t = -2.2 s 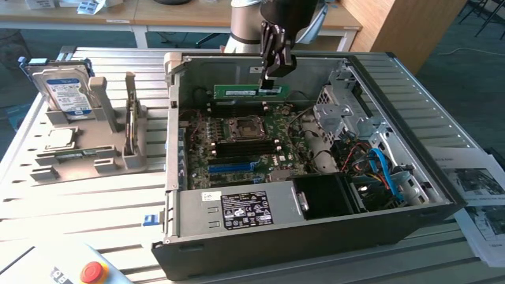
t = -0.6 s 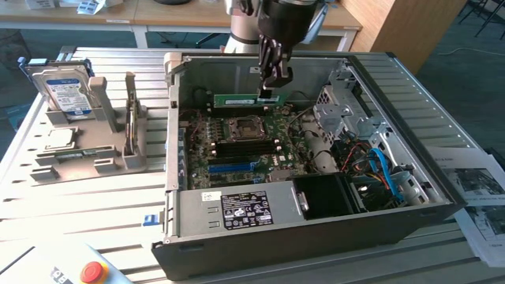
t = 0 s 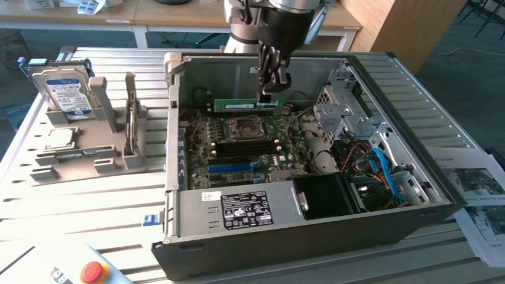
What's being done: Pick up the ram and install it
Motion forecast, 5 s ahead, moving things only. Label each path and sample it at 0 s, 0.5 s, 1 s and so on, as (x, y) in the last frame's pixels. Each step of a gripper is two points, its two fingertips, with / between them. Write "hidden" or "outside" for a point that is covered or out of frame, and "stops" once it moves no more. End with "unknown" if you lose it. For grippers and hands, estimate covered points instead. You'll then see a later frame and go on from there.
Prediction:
green RAM stick: (249, 105) (249, 108) (248, 112) (248, 115) (247, 118) (247, 121) (247, 124) (247, 127) stops
gripper: (262, 101)/(263, 101) (262, 104)/(262, 105) (261, 108)/(262, 108) (261, 111)/(261, 111) (260, 114)/(261, 115) (260, 117)/(260, 118) (259, 120)/(259, 121) (259, 124)/(259, 124) stops

